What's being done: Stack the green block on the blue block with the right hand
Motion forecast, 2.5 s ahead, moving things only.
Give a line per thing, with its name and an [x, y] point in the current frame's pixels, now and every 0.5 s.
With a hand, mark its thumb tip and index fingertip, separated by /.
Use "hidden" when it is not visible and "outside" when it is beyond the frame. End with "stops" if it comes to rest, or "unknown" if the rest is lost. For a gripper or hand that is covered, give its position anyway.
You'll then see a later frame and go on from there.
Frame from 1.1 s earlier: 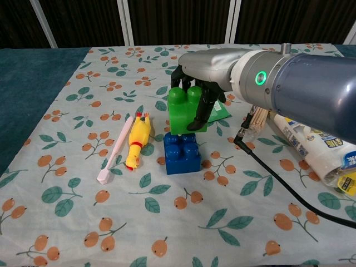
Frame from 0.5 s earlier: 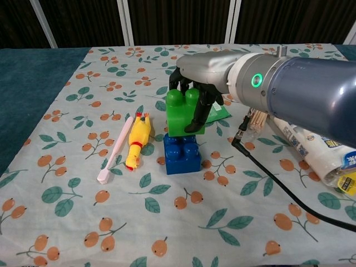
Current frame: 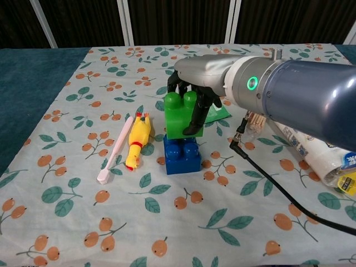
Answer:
green toy block: [184, 115] [180, 121] [180, 128] stops
right five-fingered robot hand: [186, 132]/[171, 93] [183, 138]/[168, 100] [183, 144]/[167, 107] [183, 146]/[168, 109] [189, 143]/[163, 87] [234, 121]/[203, 55]

